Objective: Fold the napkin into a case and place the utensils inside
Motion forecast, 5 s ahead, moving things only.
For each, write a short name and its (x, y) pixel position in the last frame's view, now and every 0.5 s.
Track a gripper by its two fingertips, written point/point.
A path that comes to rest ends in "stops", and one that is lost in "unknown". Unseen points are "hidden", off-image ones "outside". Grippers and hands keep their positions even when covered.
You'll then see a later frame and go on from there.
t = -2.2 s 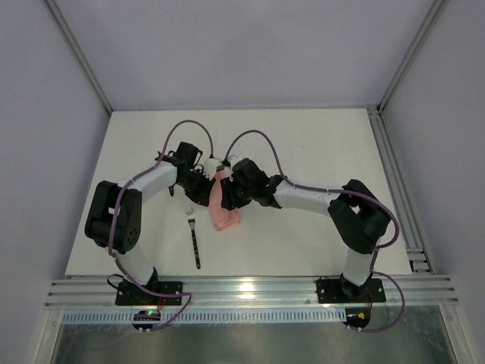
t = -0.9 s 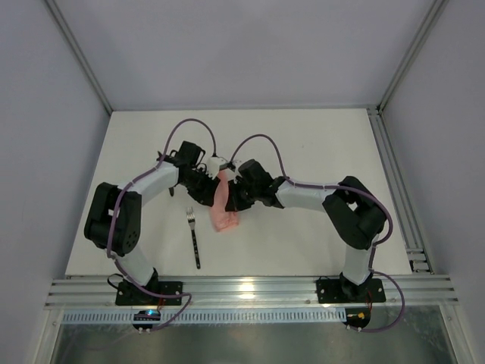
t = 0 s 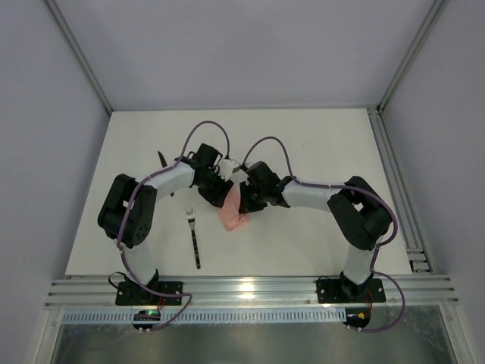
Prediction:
robot's left gripper: (216, 200)/(223, 207) (220, 198)/(227, 205) (223, 199)/(230, 207) stops
robot's right gripper: (240, 211)/(242, 211) (240, 209)/(247, 208) (237, 201)/(244, 200) (239, 204)/(249, 203) (245, 198)/(255, 197) (243, 204)/(253, 203) (243, 204)/(252, 203) (240, 204)/(248, 203) (240, 206)/(248, 205) stops

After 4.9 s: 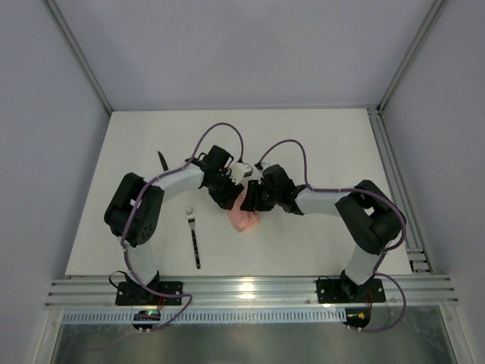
pink napkin: (237, 199) (236, 199) (235, 198) (234, 196) (234, 192) (234, 189) (234, 188) (235, 185) stops
robot's left gripper: (225, 200)/(232, 209) (225, 200)/(232, 208) (226, 196)/(233, 204) (227, 203)/(236, 215) (225, 199)/(237, 214) (222, 197)/(234, 211) (228, 204)/(228, 204) (226, 199)/(226, 199) (227, 195)/(227, 195) stops
robot's right gripper: (241, 208)/(249, 208) (239, 207)/(243, 207) (238, 206)/(238, 206) (235, 202)/(235, 202) (231, 199)/(231, 199) (231, 197)/(231, 197) (231, 197)/(234, 198) (235, 196)/(242, 198) (233, 200)/(237, 201) (229, 199)/(234, 201) (234, 200)/(239, 202)

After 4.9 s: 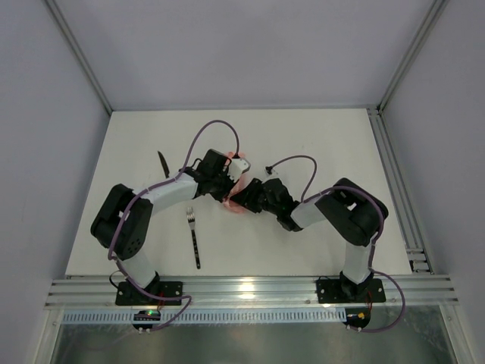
robot's right gripper: (231, 198)/(236, 200) (233, 196)/(237, 199) (229, 192)/(234, 196) (229, 189)/(234, 193) (231, 191)/(232, 192) (231, 191)/(231, 191) (232, 193)/(232, 193) (224, 193)/(224, 194) (224, 189)/(224, 189) (227, 188)/(228, 188) (239, 191)/(241, 193)

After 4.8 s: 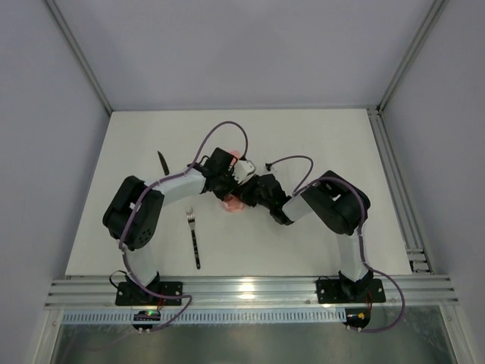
robot's right gripper: (231, 191)/(232, 191) (236, 186)/(240, 190) (229, 182)/(234, 187) (229, 186)/(229, 186) (231, 187)/(231, 187) (232, 186)/(232, 186) (232, 184)/(232, 184) (236, 183)/(241, 187) (229, 193)/(229, 193) (226, 196)/(226, 196) (221, 193)/(221, 193)

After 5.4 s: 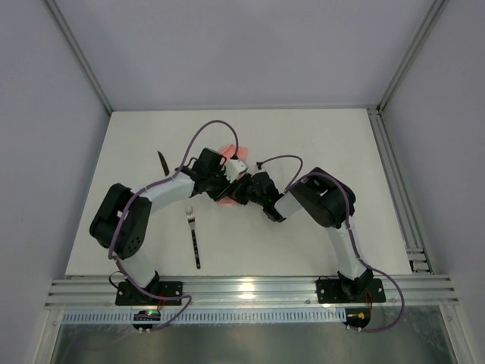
robot's left gripper: (222, 191)/(226, 196) (227, 195)/(231, 203) (202, 168)/(208, 178) (214, 182)/(221, 193) (221, 187)/(225, 198) (216, 177)/(223, 189) (216, 178)/(224, 191) (222, 185)/(222, 185) (222, 185)/(222, 185) (224, 185)/(224, 185) (226, 188)/(226, 188)

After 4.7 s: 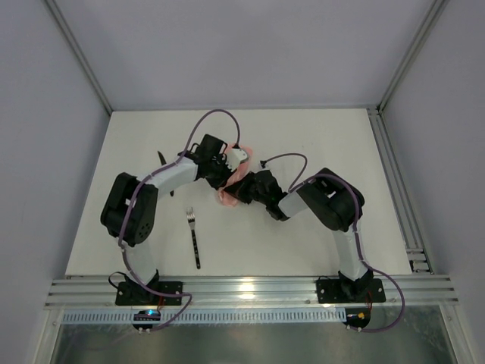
pink napkin: (234, 174) (232, 176) (232, 178) (235, 179) (242, 185) (246, 196) stops
robot's left gripper: (225, 185)/(225, 185) (225, 187)/(227, 191) (223, 190)/(226, 195) (225, 190)/(227, 195) (230, 203)/(230, 205) (228, 209)/(227, 210) (228, 209)/(227, 213) (228, 214)/(225, 225) (233, 209)/(232, 222) (236, 208)/(235, 222) (234, 213)/(234, 213)
robot's right gripper: (225, 189)/(225, 189) (224, 185)/(224, 185) (227, 191)/(227, 191) (249, 184)/(251, 185) (256, 159)/(260, 159) (238, 177)/(241, 176) (252, 185)/(253, 185) stops

